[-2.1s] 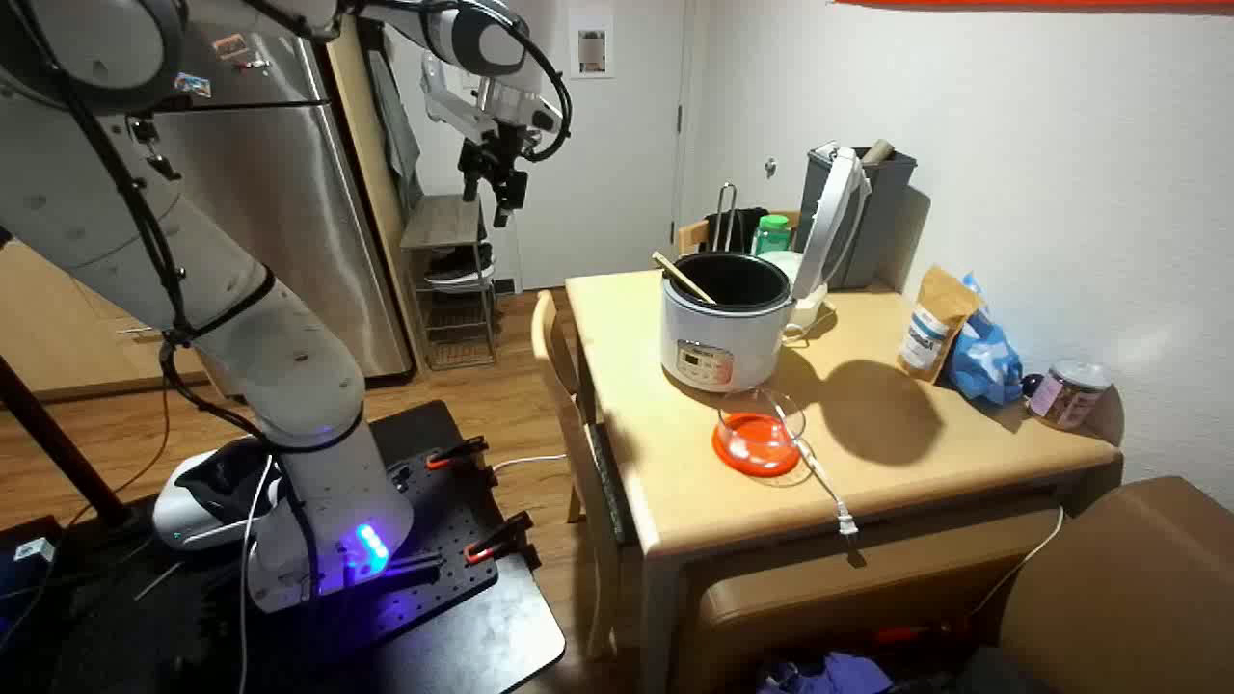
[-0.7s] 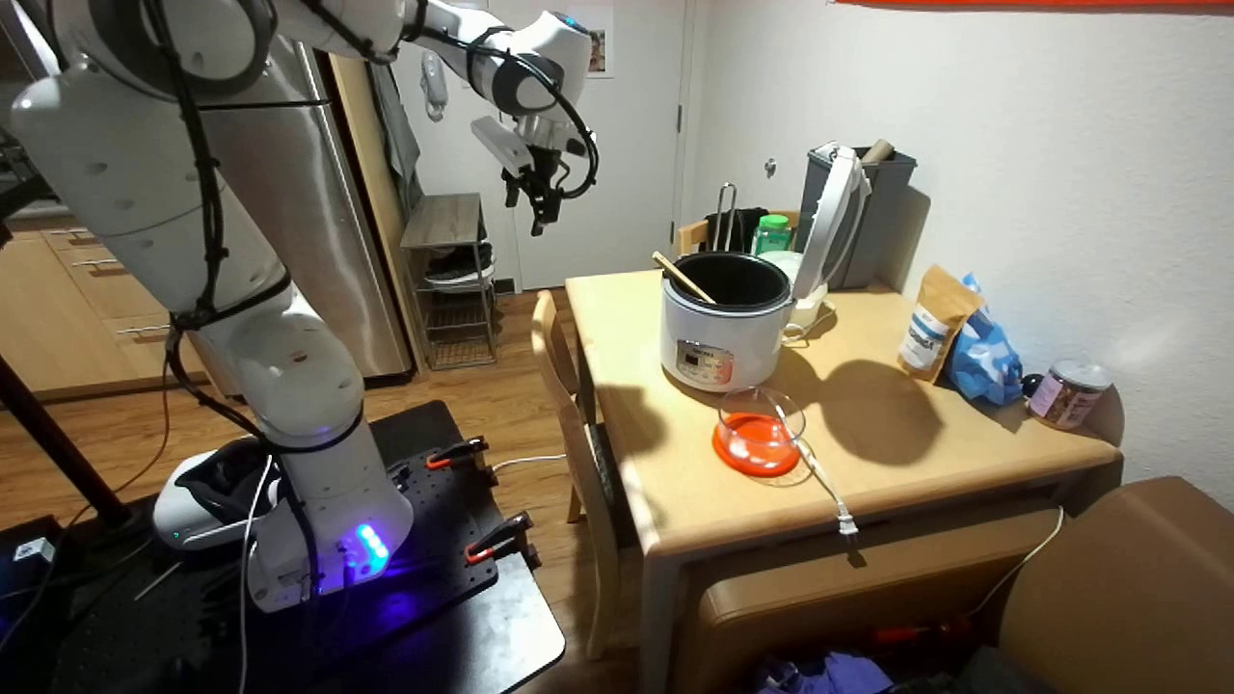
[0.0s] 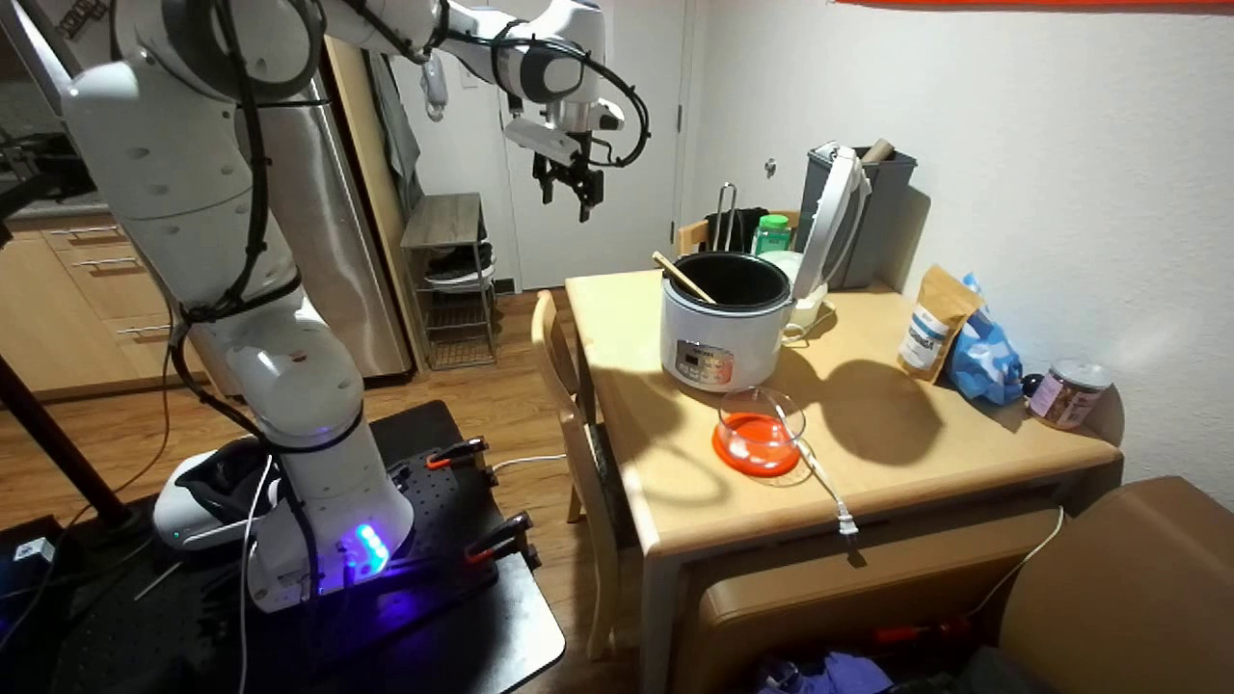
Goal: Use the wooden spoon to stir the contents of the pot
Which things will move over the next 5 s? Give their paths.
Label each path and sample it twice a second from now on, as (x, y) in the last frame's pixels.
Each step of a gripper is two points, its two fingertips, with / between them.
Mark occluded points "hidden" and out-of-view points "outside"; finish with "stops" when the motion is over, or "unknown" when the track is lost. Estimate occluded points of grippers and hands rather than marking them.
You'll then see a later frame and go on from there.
wooden spoon: (702, 293) (702, 293) (702, 293) (702, 293) (702, 293) (702, 293) (702, 291) (710, 275) (717, 266) (722, 258) (737, 253)
gripper: (583, 220)/(549, 203) (610, 197)/(572, 190) (614, 195)/(576, 188) (639, 208)/(600, 207) (674, 235)/(635, 240) (680, 252)/(642, 256) (677, 265)/(658, 267) (687, 242)/(679, 243) (701, 232)/(694, 233) (705, 216)/(698, 217) (720, 209)/(714, 211)

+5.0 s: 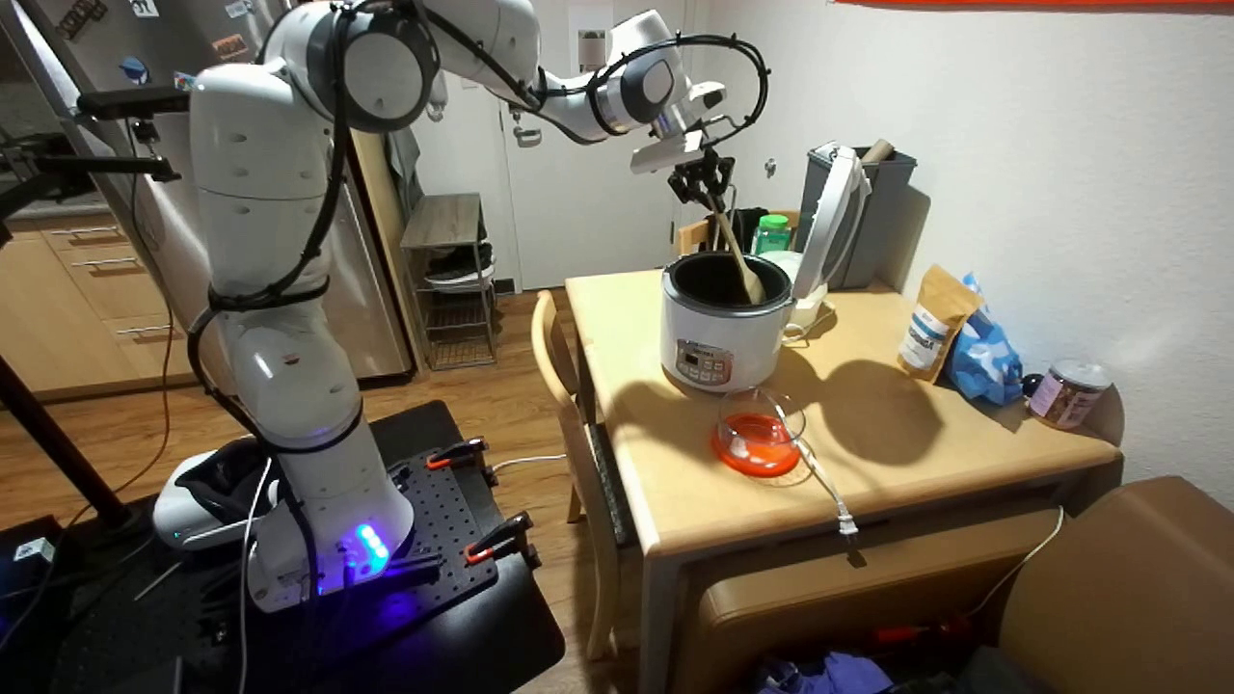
wooden spoon: (737, 253) (735, 257) (726, 261) (693, 258) (673, 248) (686, 243) (718, 251) (739, 251) (741, 254) (717, 251) (681, 246)
gripper: (720, 209)/(714, 211) (729, 212)/(723, 213) (716, 220)/(709, 221) (677, 213)/(671, 215) (655, 202)/(649, 203) (670, 194)/(663, 196) (700, 198)/(694, 199) (730, 208)/(724, 209) (735, 212)/(728, 213) (708, 206)/(701, 207) (663, 198)/(656, 199)

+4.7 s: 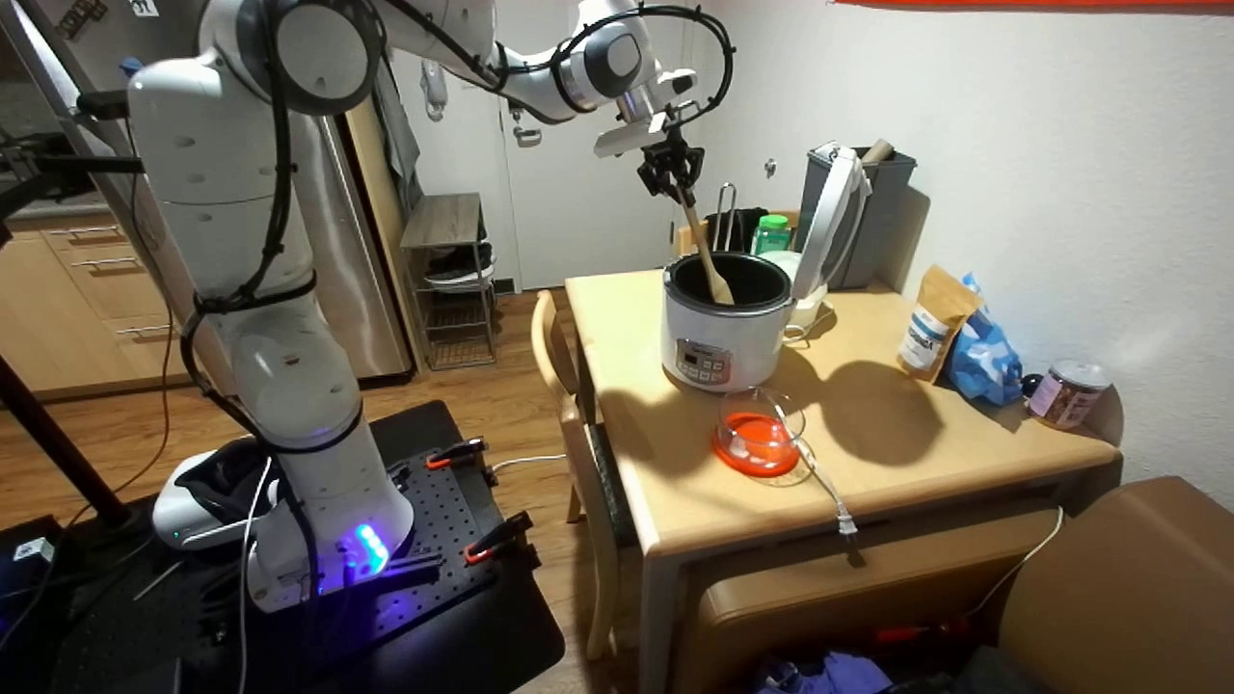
wooden spoon: (702, 249) (671, 245) (685, 244) (703, 243) (724, 248) (744, 253) (733, 260) (707, 256) (680, 251) (691, 254) (722, 257)
gripper: (691, 204)/(685, 205) (655, 195)/(649, 196) (658, 193)/(652, 194) (683, 193)/(677, 194) (717, 201)/(710, 202) (733, 210)/(726, 211) (719, 210)/(713, 212) (672, 214)/(665, 214) (667, 208)/(660, 208) (680, 204)/(673, 204) (709, 205)/(703, 205)

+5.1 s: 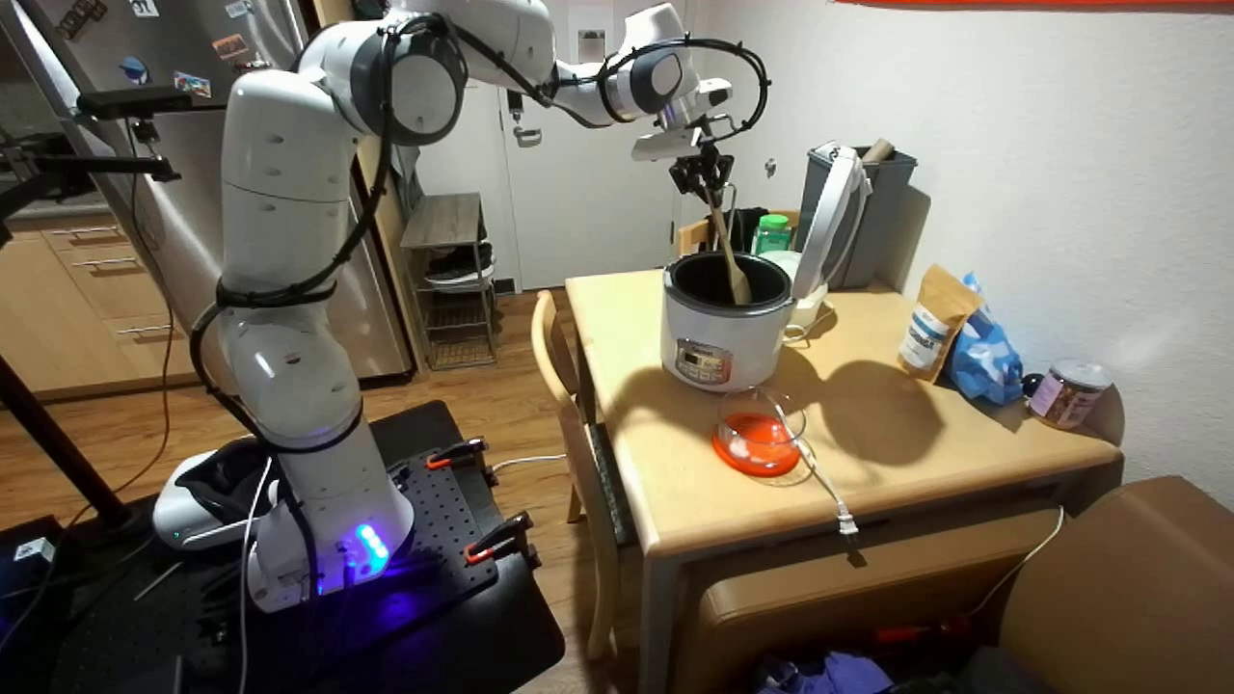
wooden spoon: (731, 258) (728, 266) (725, 273) (717, 277) (688, 266) (700, 266) (720, 269) (735, 274) (725, 276) (705, 277) (685, 278)
gripper: (717, 205)/(711, 205) (736, 214)/(729, 214) (737, 226)/(731, 226) (704, 228)/(698, 228) (678, 216)/(672, 216) (688, 215)/(682, 215) (711, 218)/(705, 218) (731, 223)/(725, 223) (721, 234)/(715, 234) (702, 230)/(696, 230) (677, 230)/(671, 229)

